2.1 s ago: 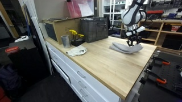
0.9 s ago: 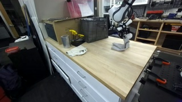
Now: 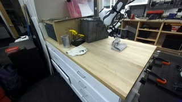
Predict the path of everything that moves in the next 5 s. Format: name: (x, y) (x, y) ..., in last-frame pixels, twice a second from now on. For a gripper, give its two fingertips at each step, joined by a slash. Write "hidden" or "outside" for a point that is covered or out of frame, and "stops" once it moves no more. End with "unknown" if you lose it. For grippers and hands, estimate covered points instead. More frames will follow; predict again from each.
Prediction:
gripper: (117, 37)/(115, 38) (120, 34)/(115, 37) (125, 34)/(118, 37) (126, 36)/(119, 39) (122, 39)/(115, 42) (116, 37)/(110, 39) (122, 34)/(115, 36) (121, 41)/(114, 42) (113, 41)/(106, 41) (116, 39)/(109, 39) (122, 43)/(114, 43)

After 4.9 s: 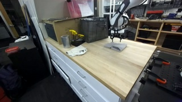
grey cloth: (116, 46) (116, 46) (117, 46) (117, 46) (119, 46) (121, 45) (122, 44) (122, 43) (124, 44) (125, 45) (125, 46)
gripper: (120, 42)/(113, 42) (127, 45)/(120, 45) (129, 47)/(122, 46) (128, 48)/(122, 46) (128, 48)/(125, 47) (130, 44)/(130, 44) (126, 38)/(126, 38) (124, 37)/(124, 37) (129, 41)/(129, 41) (134, 40)/(132, 41) (134, 33)/(128, 35)

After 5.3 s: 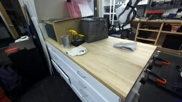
grey cloth: (126, 46) (126, 46) (126, 46) (126, 46) (125, 46) (122, 45) (119, 45) (118, 45) (116, 45) (113, 45) (112, 48)
gripper: (129, 35)/(122, 36) (121, 38)/(114, 39) (122, 41)/(115, 42) (125, 44)/(118, 45) (122, 46)/(118, 46) (116, 46)/(116, 46) (113, 46)/(112, 46) (114, 43)/(113, 44) (111, 42)/(111, 43) (108, 41)/(108, 42) (107, 39)/(105, 41)

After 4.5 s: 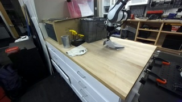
gripper: (108, 41)/(108, 42) (106, 40)/(105, 41) (117, 36)/(113, 38) (121, 42)/(116, 42) (122, 47)/(116, 46) (119, 48)/(116, 46) (117, 46)/(116, 46) (119, 42)/(118, 42) (118, 38)/(117, 39) (113, 37)/(112, 37) (111, 35)/(109, 37)

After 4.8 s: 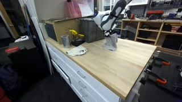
gripper: (111, 36)/(110, 37) (109, 34)/(106, 39) (113, 31)/(108, 36) (117, 29)/(112, 34) (115, 35)/(111, 39) (115, 38)/(110, 42) (112, 40)/(107, 44) (112, 46)/(107, 49) (111, 45)/(106, 46) (112, 32)/(107, 33) (117, 25)/(111, 26)

